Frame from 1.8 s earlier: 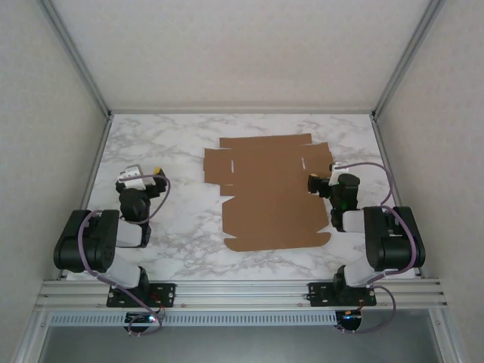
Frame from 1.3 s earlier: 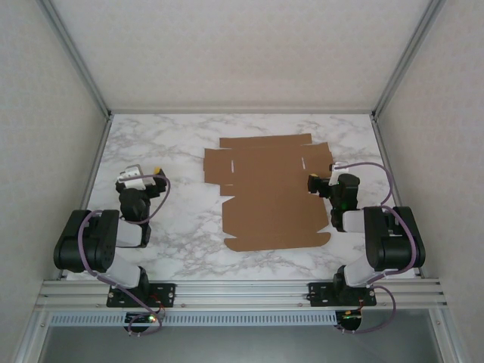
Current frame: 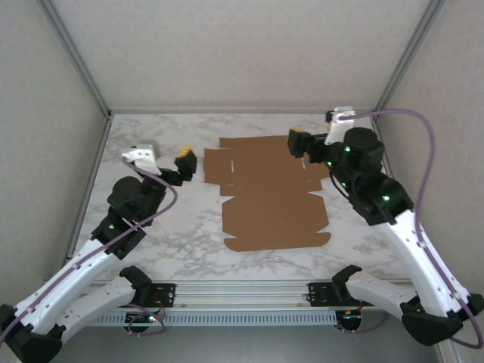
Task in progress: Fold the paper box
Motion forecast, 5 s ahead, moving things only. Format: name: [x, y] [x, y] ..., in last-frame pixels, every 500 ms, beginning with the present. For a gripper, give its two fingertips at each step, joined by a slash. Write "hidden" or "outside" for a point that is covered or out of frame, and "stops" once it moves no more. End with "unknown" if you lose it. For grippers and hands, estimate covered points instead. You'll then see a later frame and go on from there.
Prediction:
brown cardboard box blank: [271, 191] [271, 191] [271, 191] [253, 187] [253, 187] [253, 185] [251, 185] [248, 186] [246, 185] [244, 181] [233, 174]
robot's left gripper: [157, 144]/[188, 145] [171, 185]/[199, 180] [174, 189]/[202, 185] [183, 190]/[208, 185] [213, 198]/[214, 198] [220, 207]/[220, 207] [202, 192]/[203, 192] [191, 176]/[197, 173] [215, 205]/[222, 203] [216, 202]/[223, 199] [202, 194]/[209, 190]
robot's right gripper: [294, 129]/[327, 126] [284, 190]/[306, 192] [286, 219]/[286, 219] [256, 217]/[259, 217] [257, 168]/[264, 171] [280, 211]/[280, 211] [249, 223]/[252, 223] [236, 196]/[249, 195] [271, 151]/[292, 152] [309, 146]/[329, 157] [308, 146]/[325, 158]

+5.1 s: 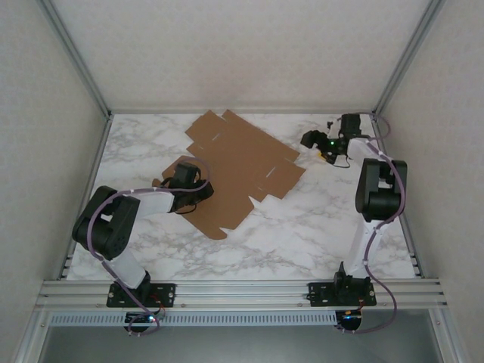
brown cardboard box blank: [230, 172] [228, 173] [225, 174] [221, 175] [217, 176] [214, 177] [213, 178] [210, 172] [205, 175] [200, 182] [198, 182]
robot's left gripper: [202, 194]/[209, 190] [202, 193]/[209, 190] [193, 192]/[202, 188] [228, 136]/[248, 126] [240, 145]/[262, 134] [236, 145]/[255, 135] [244, 140]/[251, 136] [248, 137]/[249, 137] [244, 158]/[245, 158] [245, 170]/[245, 170] [244, 171]/[246, 169]
robot's right gripper: [302, 143]/[317, 154] [289, 151]/[294, 155] [291, 161]/[291, 161] [290, 162]/[290, 162] [283, 162]/[283, 162] [278, 164]/[278, 164] [276, 166]/[276, 166] [272, 168]/[283, 165] [276, 152]/[284, 151] [262, 172]/[262, 172] [247, 189]/[247, 189]

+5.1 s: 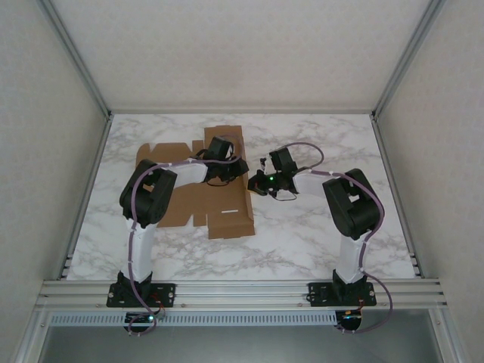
brown cardboard box blank: [197, 182] [195, 182] [200, 181] [205, 180] [210, 177] [212, 173] [214, 173] [216, 171] stops
robot's left gripper: [242, 172]/[247, 170] [241, 172]/[241, 172] [240, 173]/[240, 173] [231, 141]/[231, 141] [217, 129]/[217, 129] [211, 119]/[211, 119] [219, 126]/[219, 126] [219, 126]/[219, 126] [216, 128]/[216, 127] [214, 138]/[214, 137] [211, 148]/[211, 148]
robot's right gripper: [247, 189]/[247, 189] [248, 192]/[249, 192] [260, 170]/[262, 171] [270, 165]/[277, 167] [273, 141]/[282, 145] [261, 144]/[267, 147] [231, 203]/[231, 203] [226, 203]/[226, 203] [237, 195]/[237, 195] stops

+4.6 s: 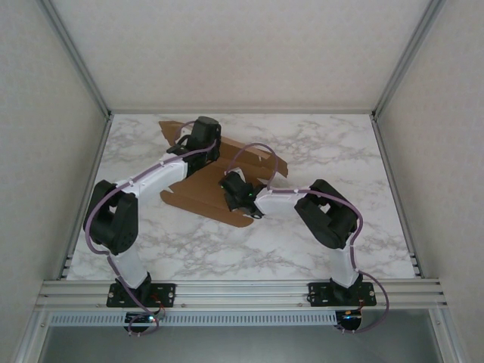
brown cardboard box blank: [219, 170] [220, 171] [220, 173] [221, 172] [221, 171] [222, 169] [222, 168] [222, 166] [213, 168] [204, 169] [206, 167]
robot's left gripper: [214, 138]/[214, 138] [209, 152]/[209, 151] [206, 162]/[206, 162] [204, 173]/[204, 173] [204, 175]/[204, 175] [205, 173]/[205, 173] [203, 170]/[203, 169] [205, 161]/[205, 161] [203, 142]/[203, 142] [201, 127]/[201, 127] [200, 131]/[200, 131]
robot's right gripper: [237, 194]/[237, 194] [237, 197]/[237, 197] [224, 195]/[227, 193] [243, 143]/[243, 143] [242, 164]/[243, 164] [243, 162]/[245, 162] [243, 157]/[248, 158] [245, 158]/[250, 158] [249, 145]/[258, 148] [252, 142]/[260, 148] [261, 133]/[266, 139]

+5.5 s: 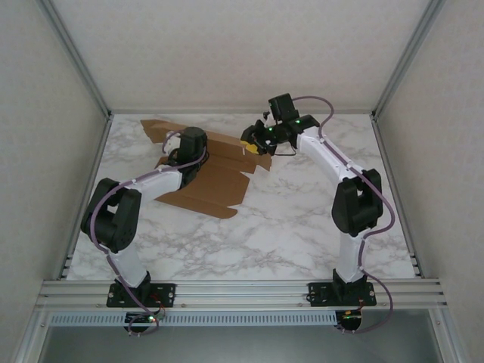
brown cardboard box blank: [206, 167] [206, 169] [203, 172] [200, 173] [200, 172] [202, 172] [203, 172] [200, 172] [198, 175] [196, 180] [194, 186]
robot's right gripper: [242, 142]/[247, 147] [238, 142]/[244, 149] [233, 139]/[238, 146] [230, 137]/[233, 141] [232, 137]/[233, 138] [241, 136]/[252, 146] [261, 152]/[267, 158] [253, 163]/[259, 166] [251, 156]/[259, 160] [260, 181]/[260, 181] [251, 181]/[252, 181]

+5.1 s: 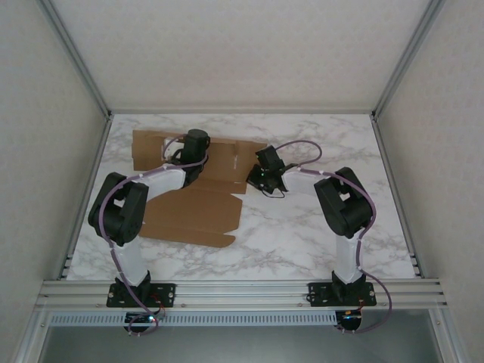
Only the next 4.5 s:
brown cardboard box blank: [194, 187] [197, 183] [200, 179] [203, 175] stops
robot's right gripper: [251, 182]/[251, 182] [260, 177]/[260, 177] [255, 158]/[255, 158] [261, 161]/[263, 162] [267, 166]/[270, 170] [263, 171]/[263, 171] [254, 167]/[254, 167] [240, 162]/[240, 162] [233, 164]/[233, 165] [239, 168]/[240, 169]

